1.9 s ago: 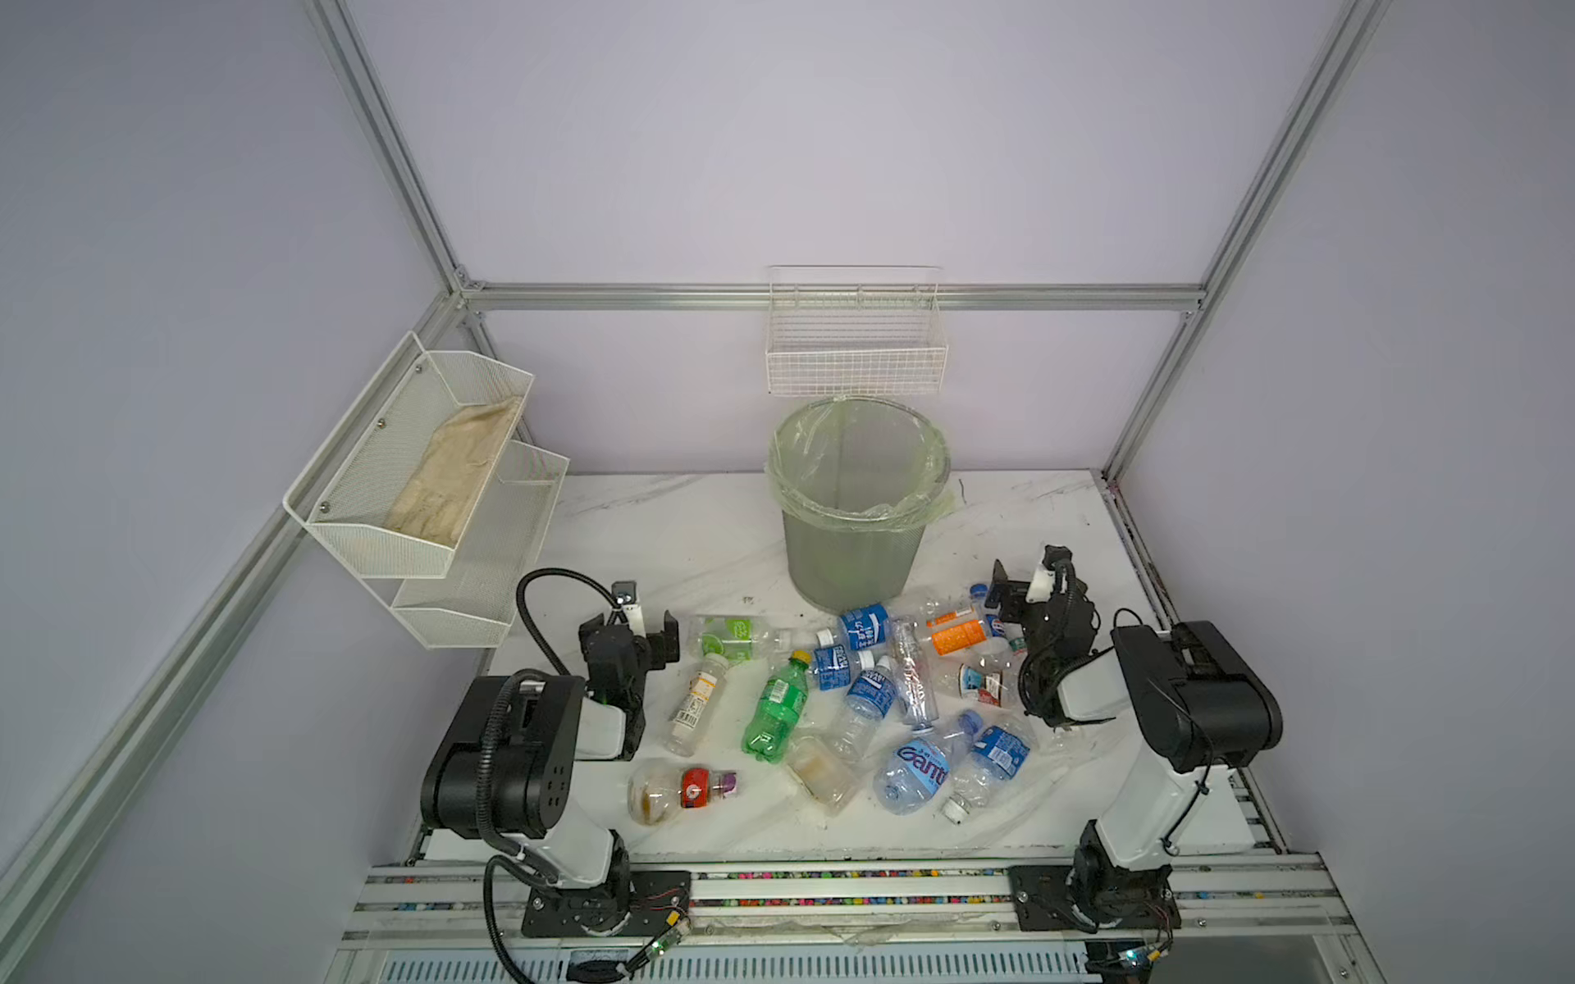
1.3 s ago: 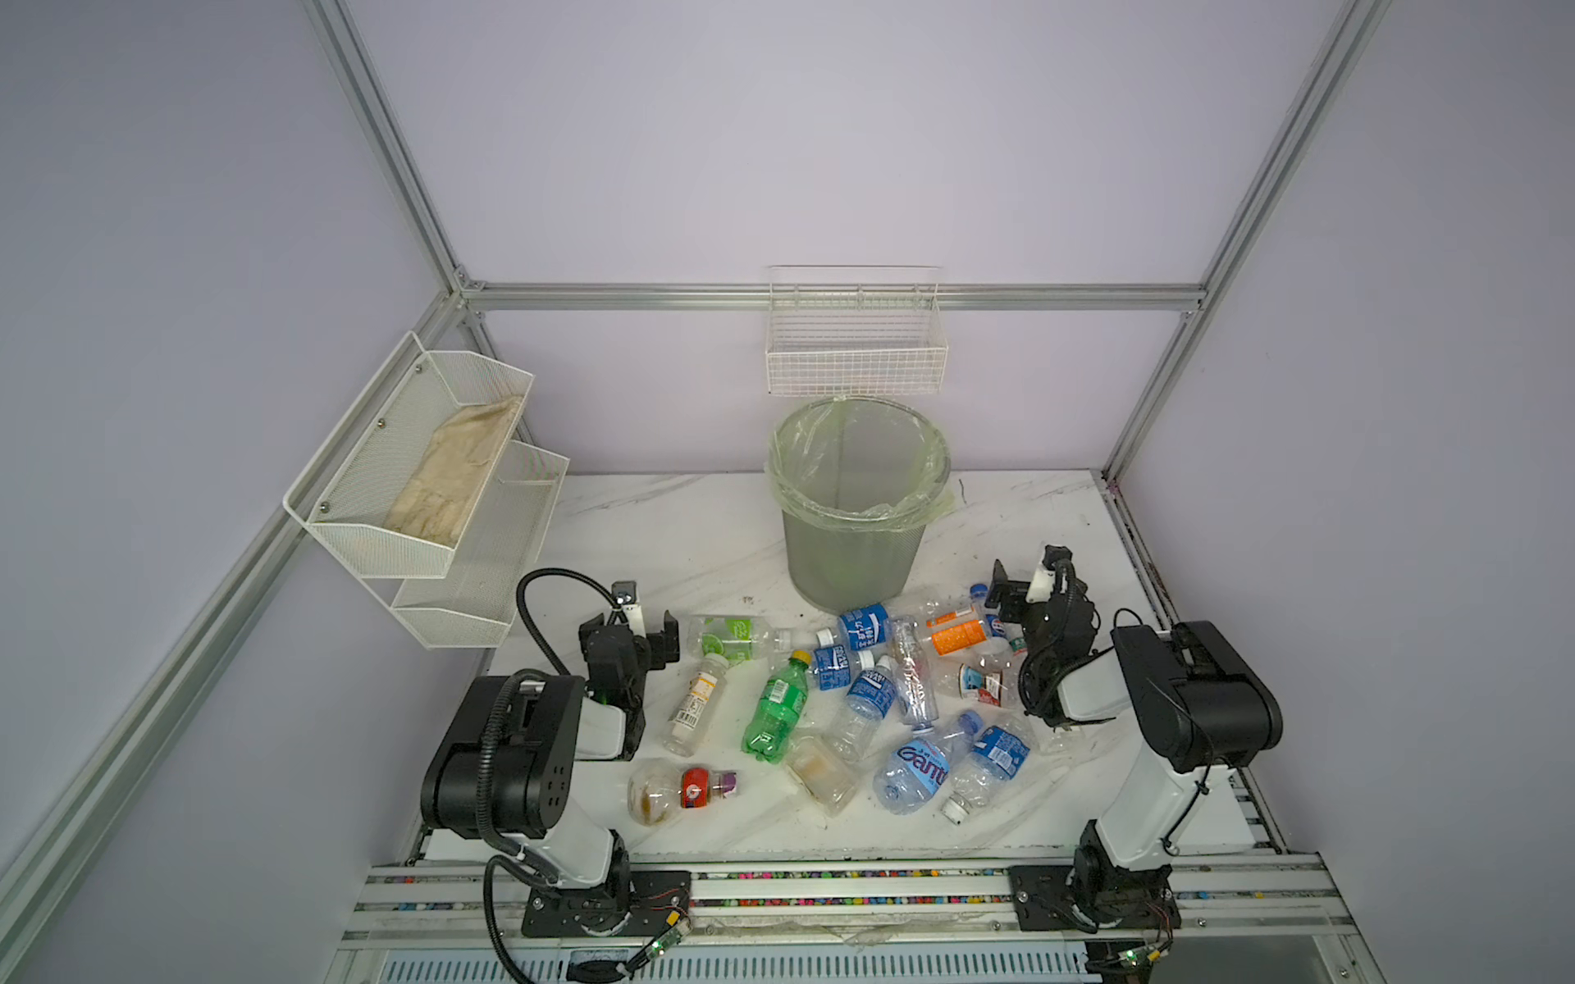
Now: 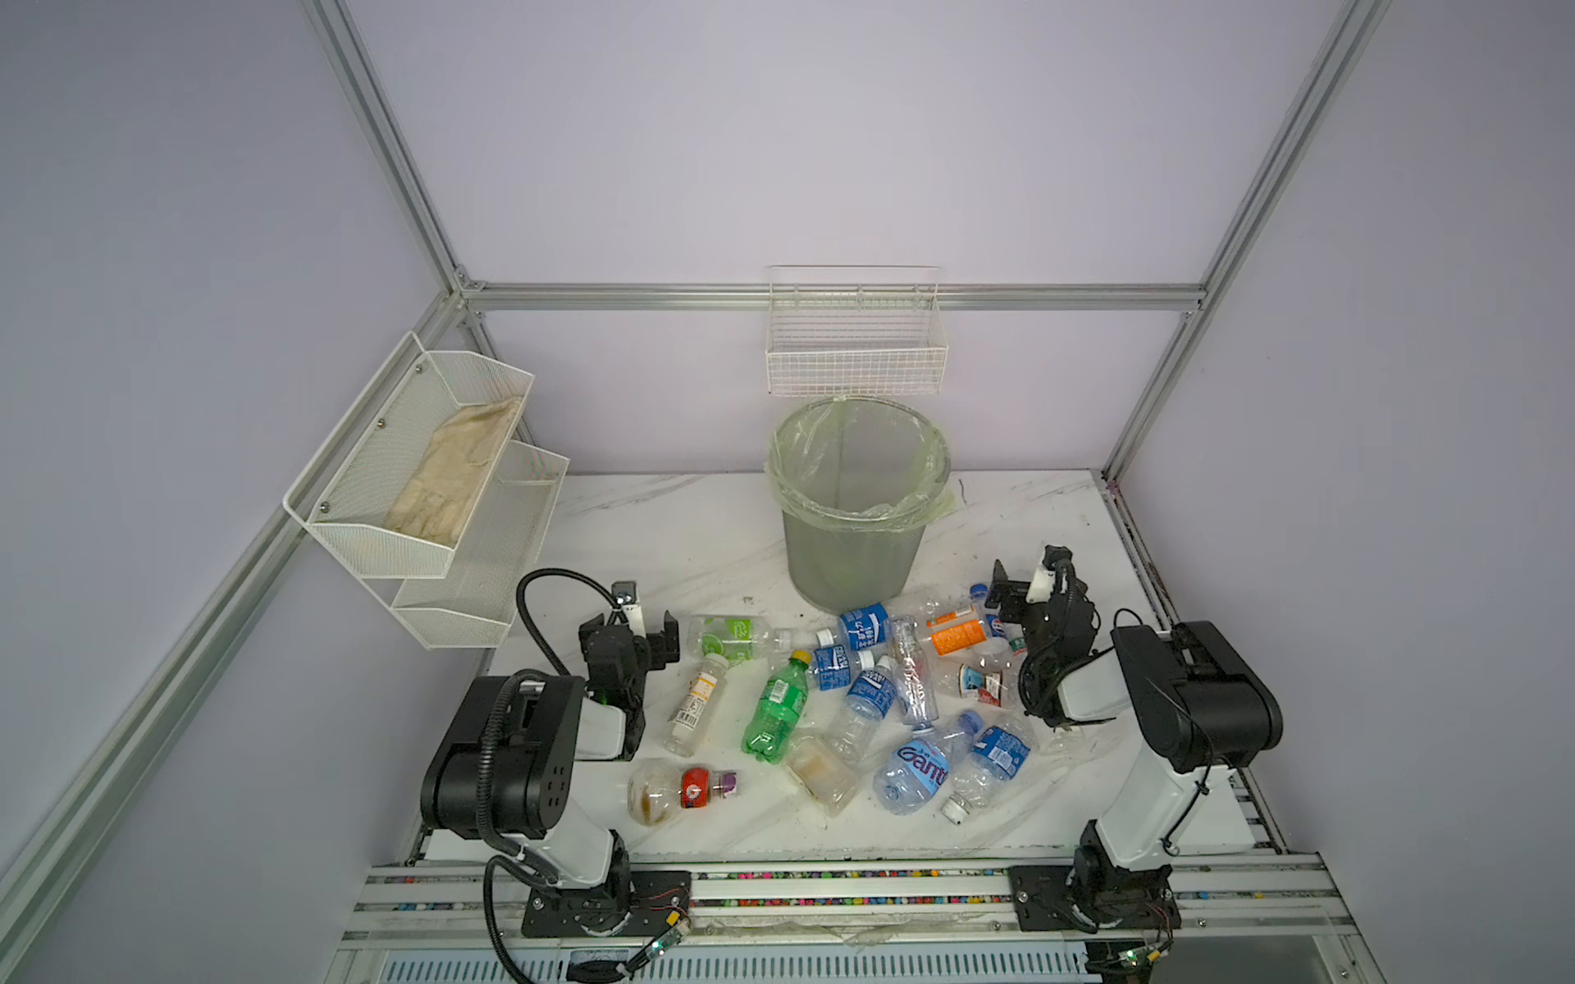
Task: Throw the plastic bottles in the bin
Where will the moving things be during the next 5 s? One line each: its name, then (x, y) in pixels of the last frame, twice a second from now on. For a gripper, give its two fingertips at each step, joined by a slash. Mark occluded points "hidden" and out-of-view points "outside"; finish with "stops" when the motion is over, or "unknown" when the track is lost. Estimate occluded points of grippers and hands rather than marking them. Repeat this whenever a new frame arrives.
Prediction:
robot's left gripper: (604, 616)/(666, 614) (604, 615)/(666, 614) (604, 615)/(666, 614) (604, 615)/(666, 614) (604, 615)/(666, 614) (604, 615)/(666, 614) (604, 616)/(666, 614) (604, 616)/(666, 614) (605, 618)/(666, 616) (584, 610)/(648, 603) (538, 525)/(616, 506)
robot's right gripper: (997, 563)/(1054, 566) (997, 563)/(1054, 566) (997, 563)/(1054, 566) (997, 563)/(1054, 566) (997, 563)/(1054, 566) (997, 563)/(1054, 566) (997, 563)/(1054, 566) (997, 563)/(1054, 566) (997, 563)/(1054, 566) (1024, 563)/(1084, 577) (1108, 430)/(1153, 462)

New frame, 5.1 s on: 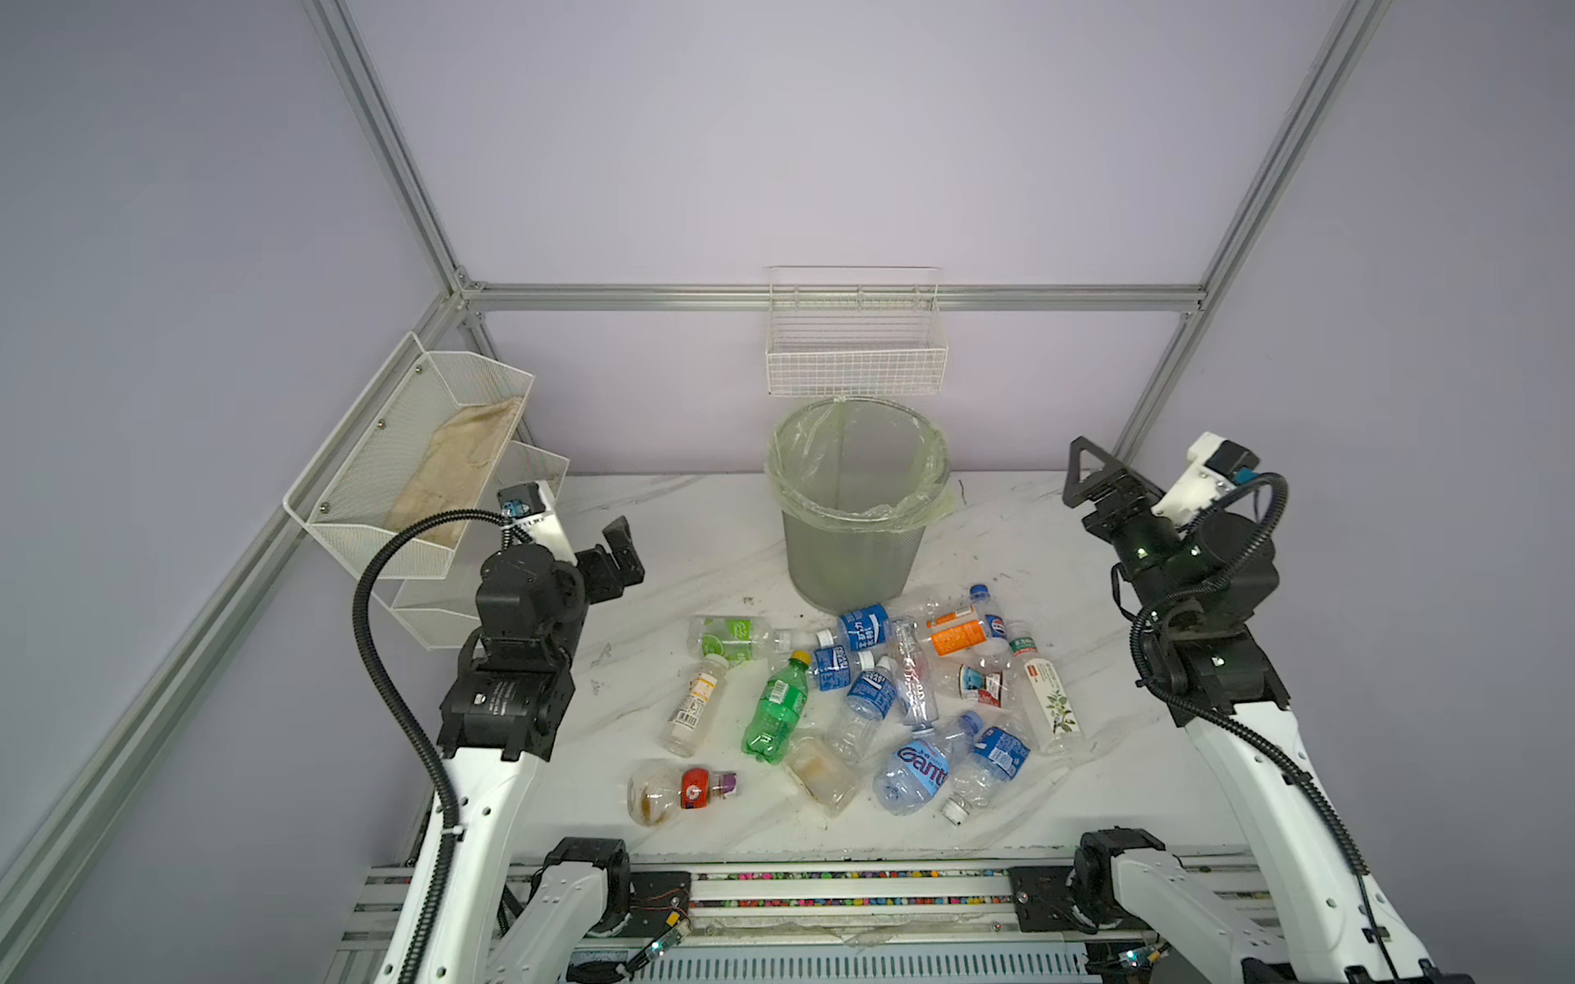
round clear bottle with red label: (677, 790) (677, 790) (677, 790) (677, 790) (677, 790) (677, 790) (677, 790) (676, 788) (671, 782) (691, 756) (732, 712)
robot's left gripper: (547, 540)/(624, 521) (573, 696)/(640, 669) (578, 738)/(638, 698) (588, 674)/(642, 626) (586, 622)/(618, 566) (589, 641)/(619, 587) (590, 658)/(620, 601) (593, 662)/(620, 605) stops
robot's right gripper: (1072, 442)/(1114, 471) (939, 552)/(973, 556) (716, 749)/(760, 691) (672, 831)/(710, 755) (676, 830)/(708, 761) (679, 838)/(704, 767) (681, 831)/(704, 761) (686, 812)/(706, 753) (684, 809)/(699, 763) (683, 809)/(696, 772) (683, 779)/(702, 741)

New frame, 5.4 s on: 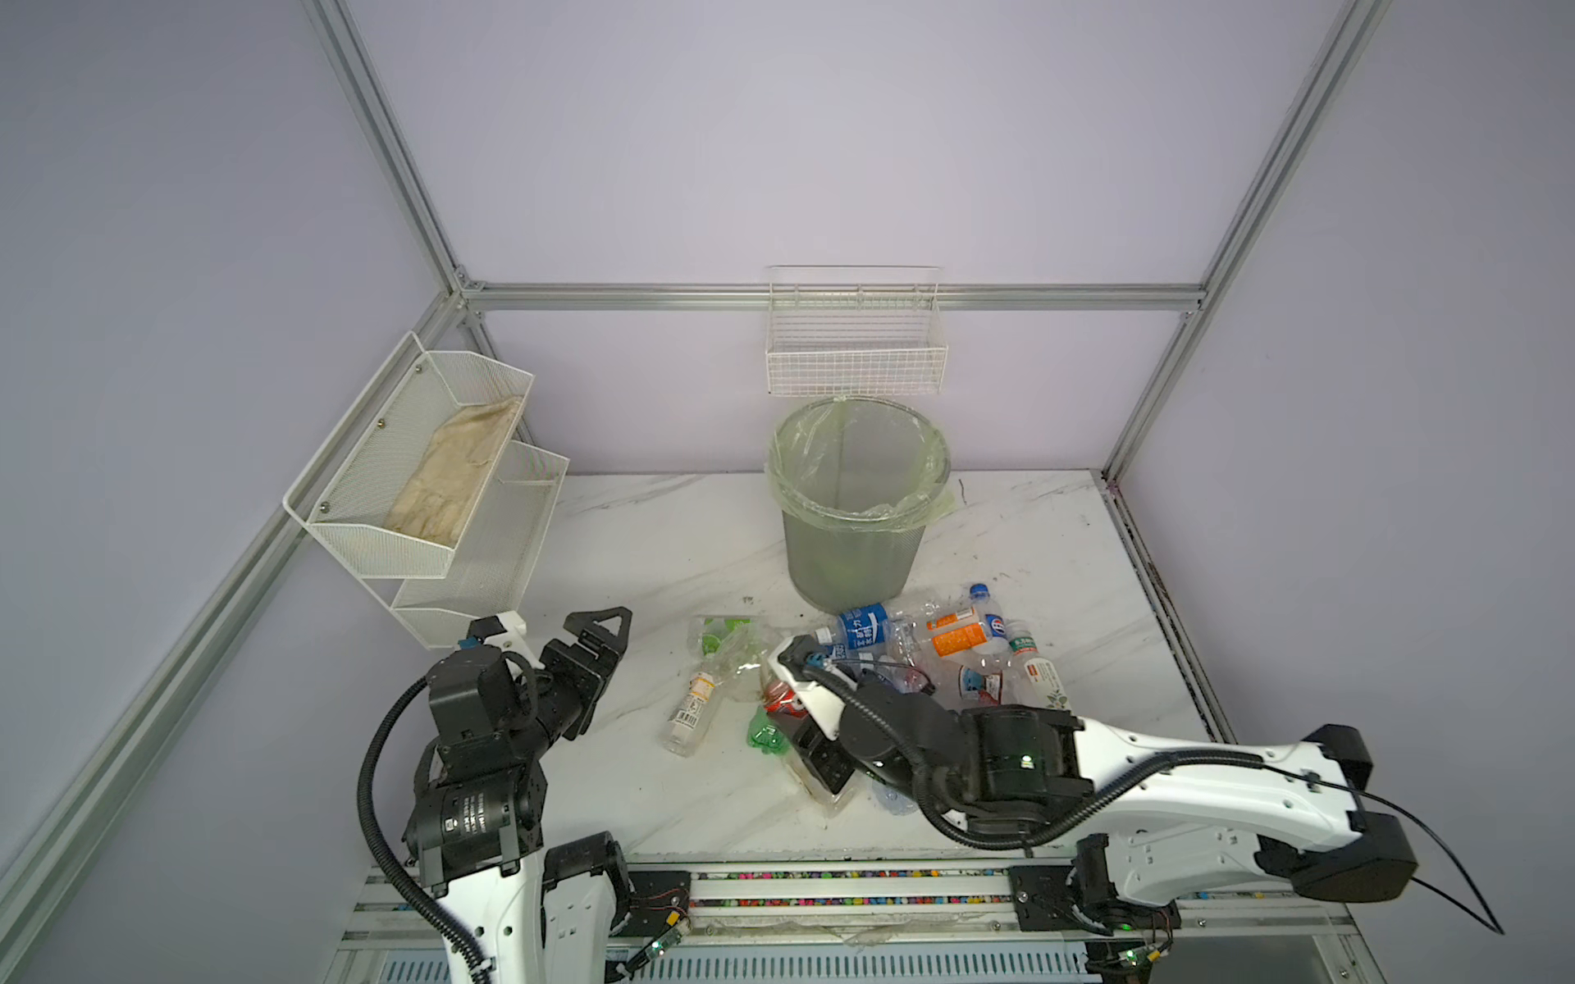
round clear bottle with red label: (765, 676) (950, 578) (949, 517) (902, 464) (874, 433) hidden hidden hidden hidden hidden hidden
robot's left gripper: (603, 668)/(627, 611) (621, 693)/(643, 641) (690, 670)/(736, 631) (682, 647)/(726, 618) (693, 654)/(739, 625) (706, 660)/(757, 635) (754, 673)/(817, 666) (790, 677)/(856, 679) (847, 691)/(912, 707) (896, 711)/(953, 744) (898, 732)/(947, 766)
robot's right gripper: (770, 715)/(799, 682) (951, 596)/(988, 583) (903, 550)/(944, 543) (894, 495)/(933, 490) (833, 457)/(900, 450) (885, 439)/(960, 435) (925, 495)/(995, 501) (937, 534)/(1004, 548) (963, 541)/(1029, 562) (985, 536)/(1051, 561) (987, 538)/(1054, 562)

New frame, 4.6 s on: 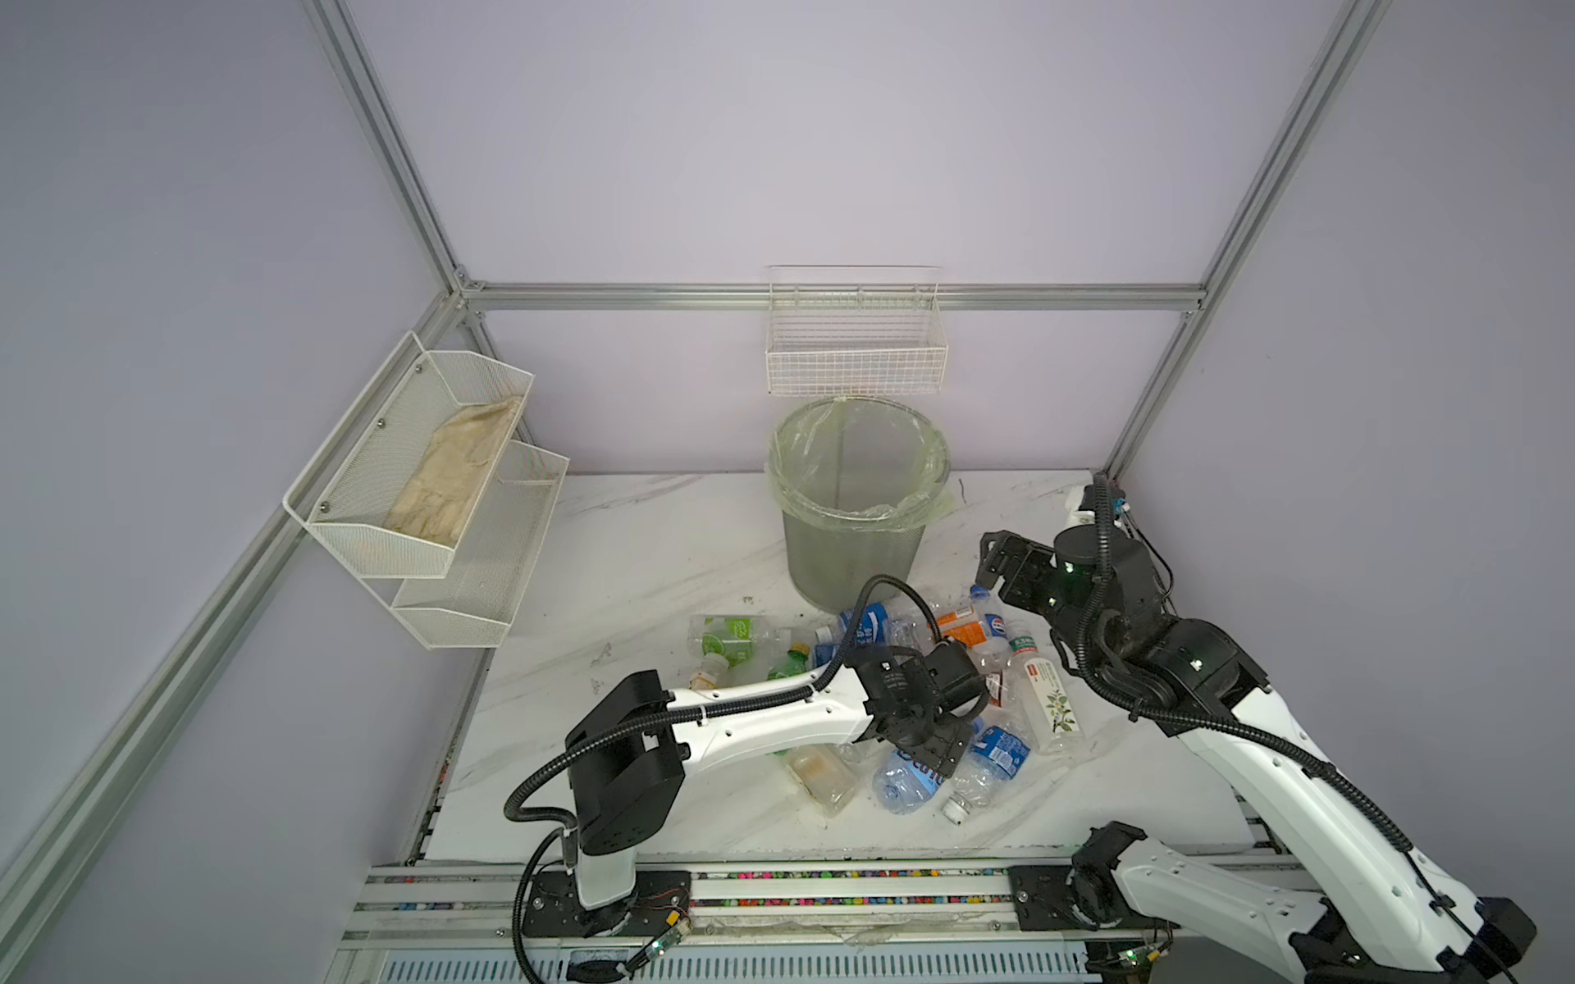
large bluish water bottle: (923, 765) (918, 768) (918, 767) (917, 763) (934, 730) (844, 640) (741, 590) (790, 529) (864, 352) hidden hidden
robot's left gripper: (899, 717)/(953, 750) (902, 732)/(951, 766) (903, 741)/(950, 775) (908, 749)/(939, 771) (922, 720)/(952, 740) (876, 631)/(907, 648) (696, 588)/(725, 599) (776, 525)/(812, 540) (833, 369)/(872, 378) (820, 387)/(906, 409) (699, 395)/(795, 415)
robot's right gripper: (986, 537)/(1052, 562) (987, 538)/(1054, 561) (990, 541)/(1058, 564) (992, 544)/(1060, 567) (1007, 543)/(1075, 567) (1032, 539)/(1101, 566) (1022, 540)/(1091, 565) (1020, 540)/(1088, 564) (1035, 537)/(1103, 562) (1052, 536)/(1120, 562) (1030, 543)/(1101, 568)

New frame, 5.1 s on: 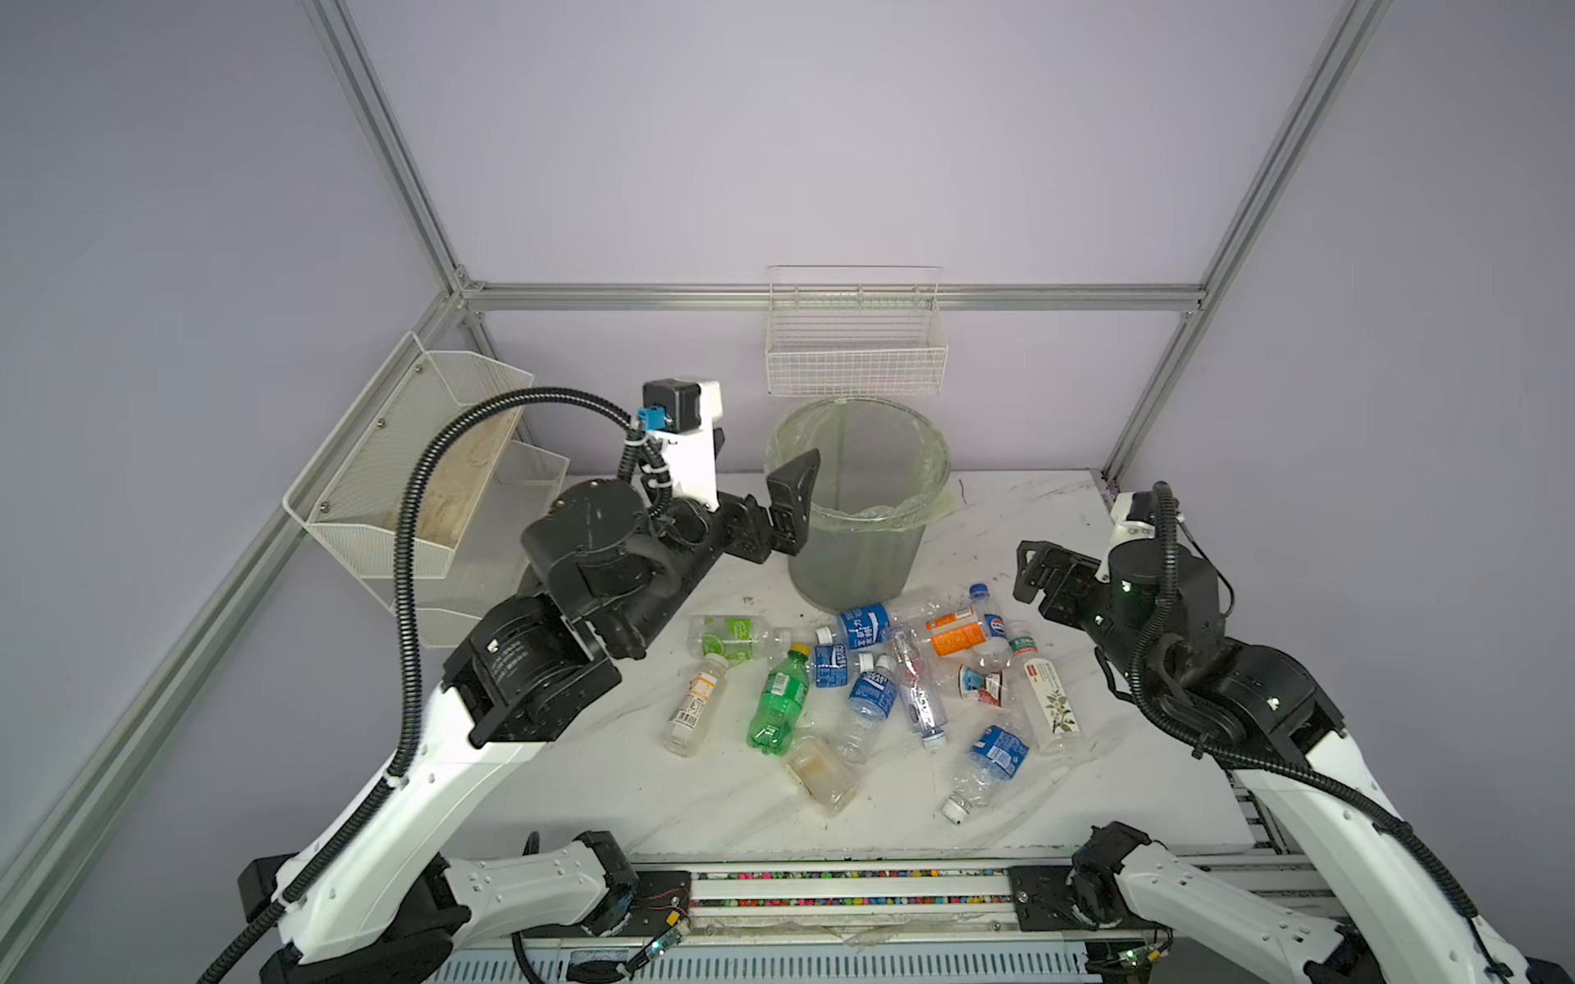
robot's left gripper: (723, 432)/(814, 453) (702, 522)/(783, 539) (687, 572)/(764, 584) (678, 586)/(753, 595) (669, 591)/(745, 599) (670, 591)/(746, 598) (669, 592)/(744, 598) (663, 594)/(739, 599) (657, 601)/(733, 605) stops
robot's right gripper: (1022, 545)/(1093, 570) (982, 581)/(1052, 599) (1020, 594)/(1089, 621) (1034, 625)/(1097, 660) (1023, 658)/(1084, 694) (1021, 661)/(1079, 697) (1017, 673)/(1073, 708) (1010, 679)/(1064, 711) (1017, 681)/(1054, 704) (1028, 660)/(1058, 681) (1037, 658)/(1067, 679)

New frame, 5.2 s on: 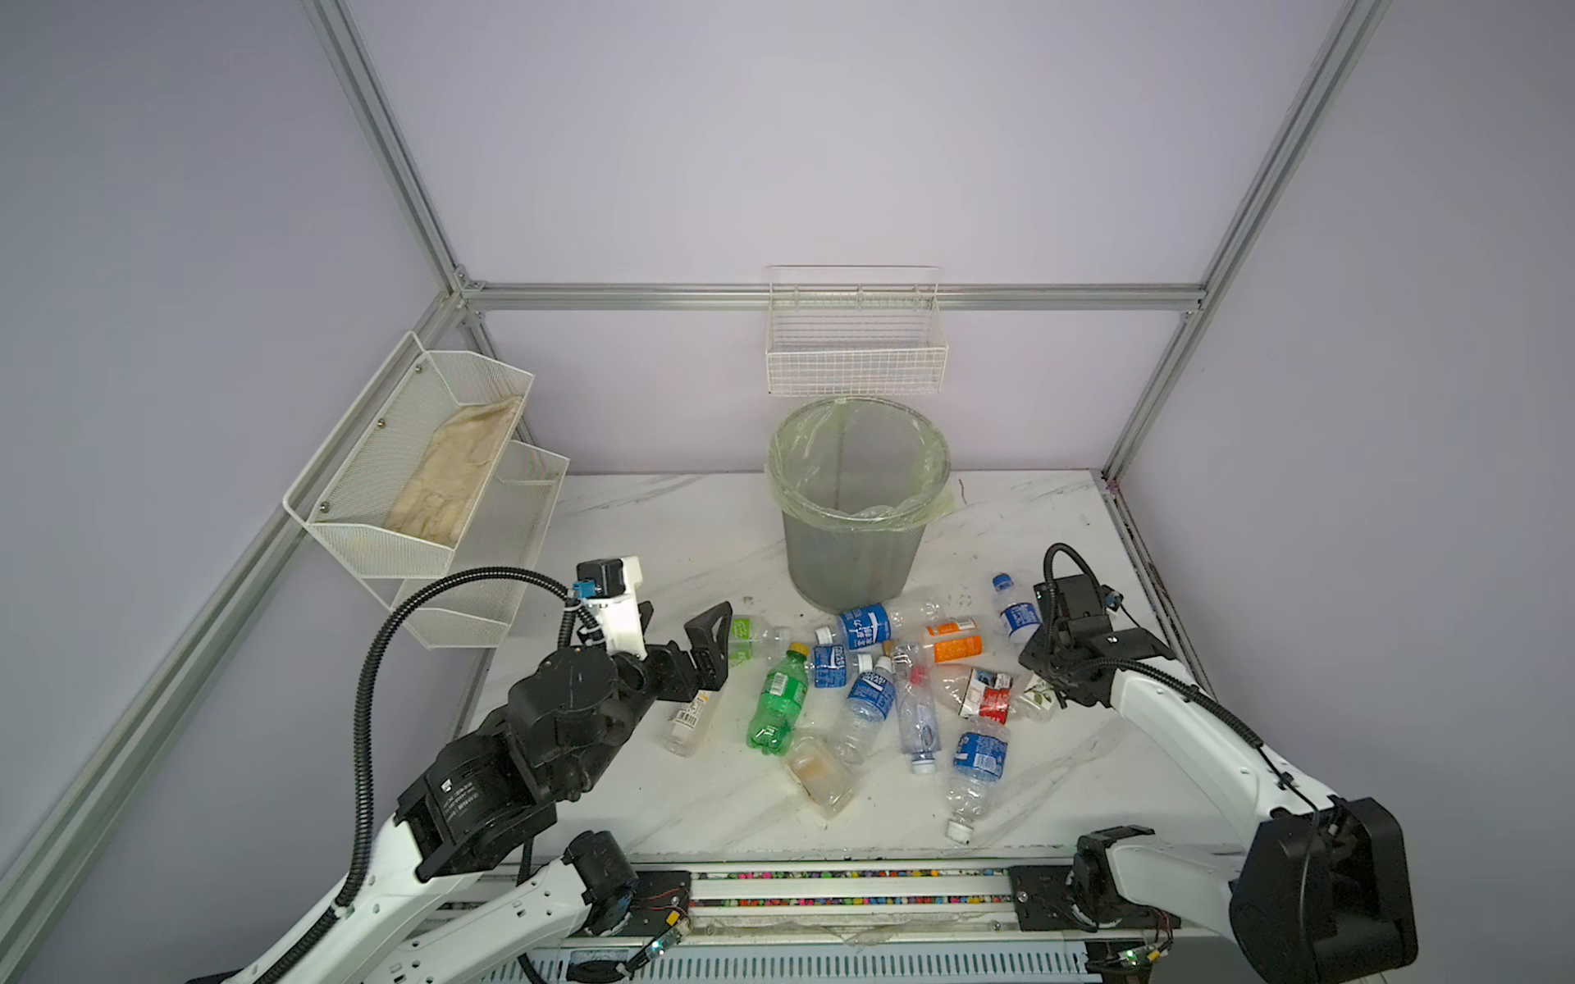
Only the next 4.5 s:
bottle with white floral label: (1061, 664) (1067, 618) (1061, 566) (1058, 502) (984, 454) (886, 442) hidden hidden hidden hidden
robot's left gripper: (656, 605)/(732, 607) (663, 609)/(738, 611) (678, 621)/(751, 623) (686, 625)/(757, 626) (695, 626)/(767, 628) (694, 629)/(765, 629) (684, 631)/(753, 630) (707, 637)/(776, 640) (746, 651)/(815, 665) (807, 671)/(873, 700)
robot's right gripper: (1040, 652)/(1070, 673) (1043, 607)/(1074, 626) (1024, 555)/(1048, 567) (1023, 497)/(1046, 507) (977, 461)/(1001, 467) (846, 406)/(895, 415) (877, 412)/(942, 423) (889, 447)/(949, 455) (914, 469)/(972, 483) (935, 494)/(992, 511)

